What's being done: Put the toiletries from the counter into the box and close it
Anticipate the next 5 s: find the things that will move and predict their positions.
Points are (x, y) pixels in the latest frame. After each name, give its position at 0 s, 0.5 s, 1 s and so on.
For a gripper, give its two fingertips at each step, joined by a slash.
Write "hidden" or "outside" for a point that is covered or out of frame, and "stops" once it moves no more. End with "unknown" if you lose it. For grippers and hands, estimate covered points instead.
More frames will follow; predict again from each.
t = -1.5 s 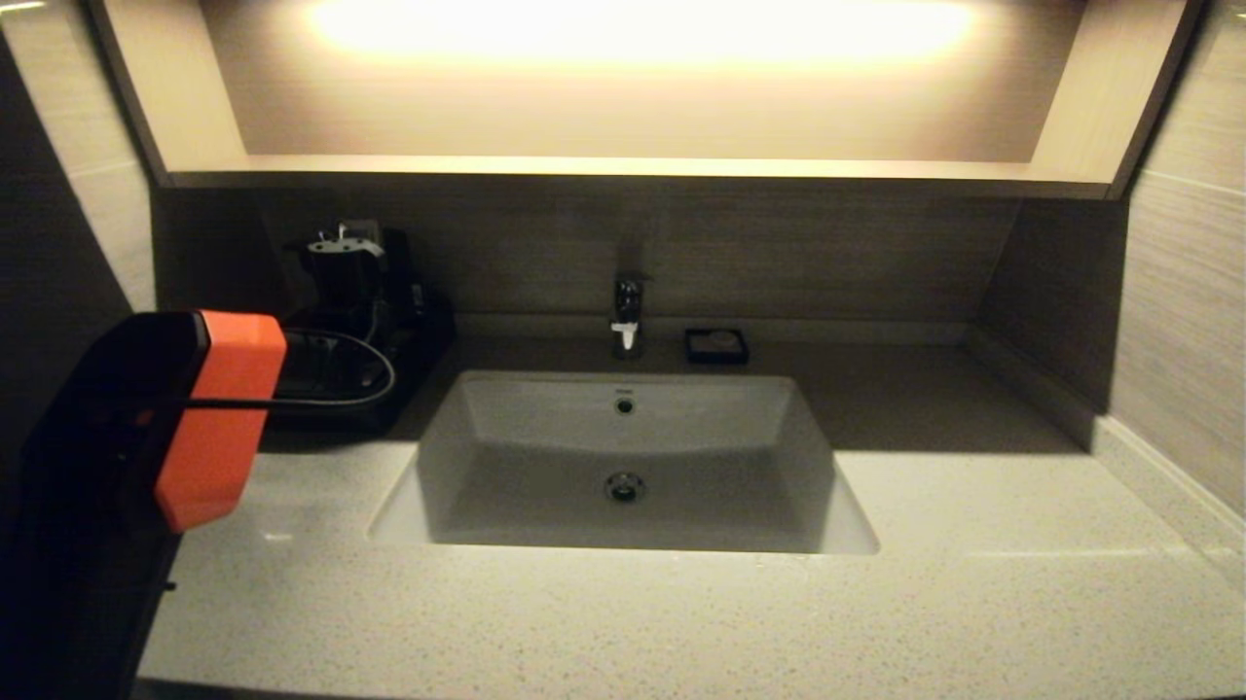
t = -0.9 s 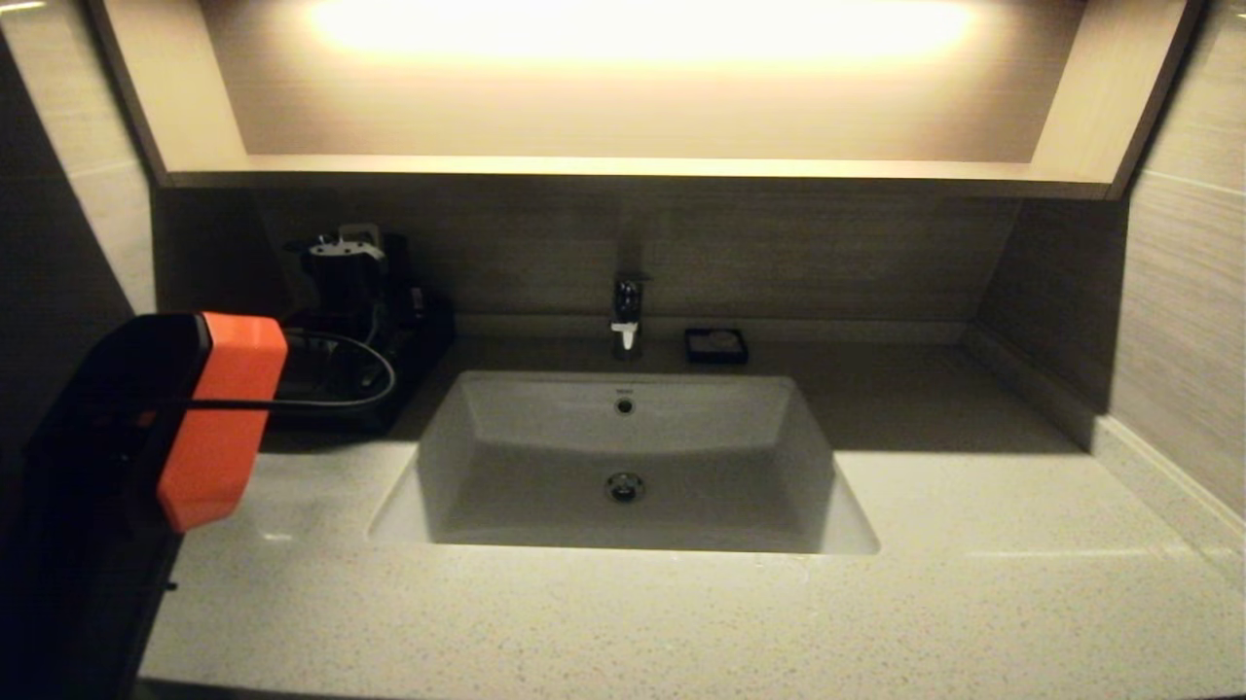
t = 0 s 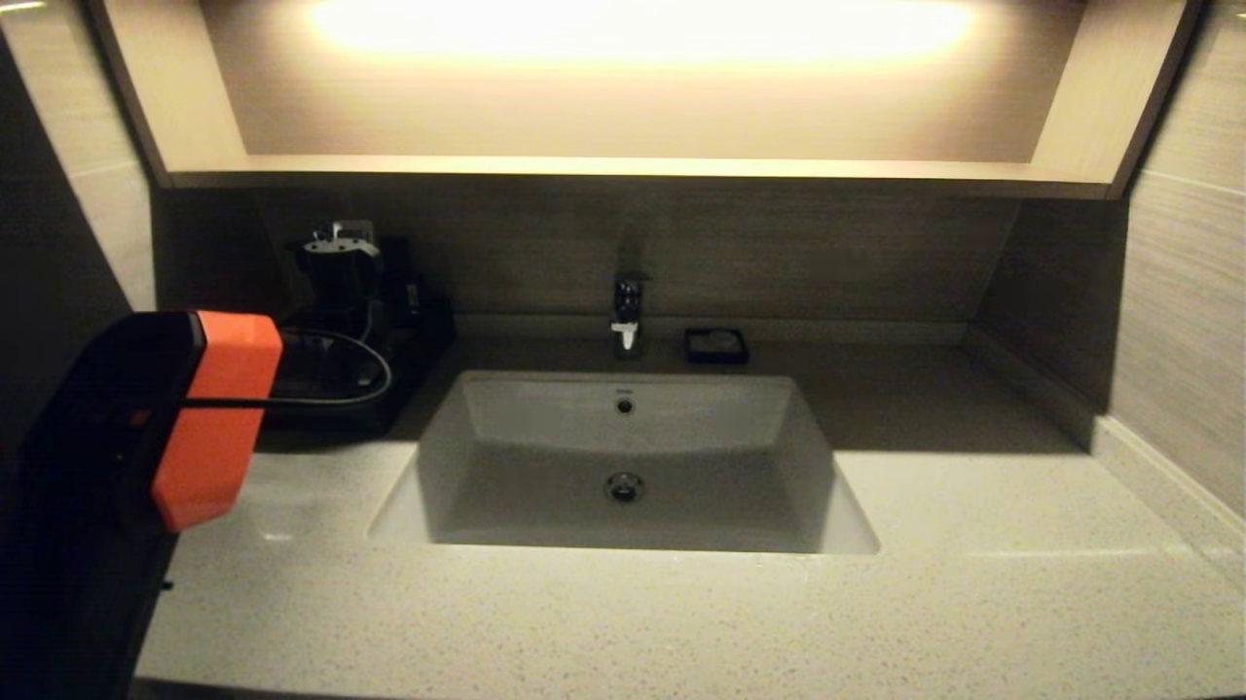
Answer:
robot's left gripper: (351, 281)/(419, 277) (338, 277)/(412, 271) (331, 277)/(407, 270) (329, 282)/(406, 274) (322, 284)/(401, 275) (308, 286)/(391, 277) (287, 306)/(376, 294) (242, 320)/(344, 306) (204, 339)/(316, 323) (168, 353)/(291, 335) (146, 341)/(233, 333)

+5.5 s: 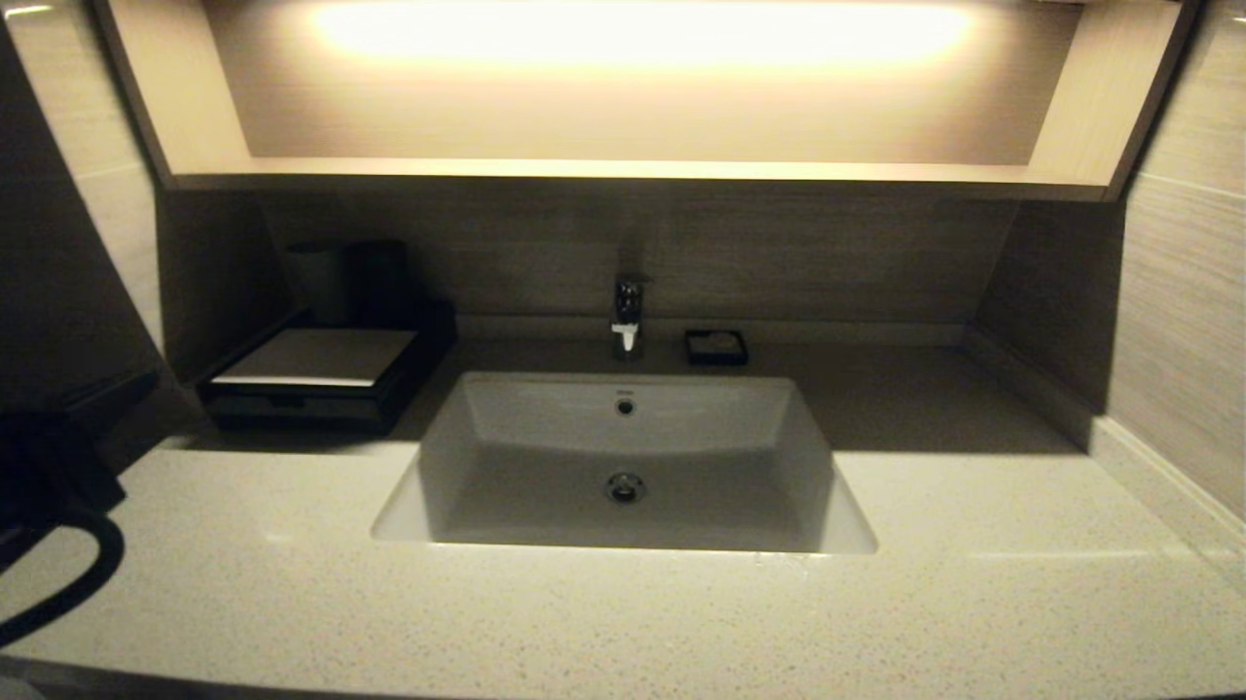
robot's left gripper: (151, 377)/(154, 377) (77, 442)/(80, 442) outside outside outside outside outside outside stops

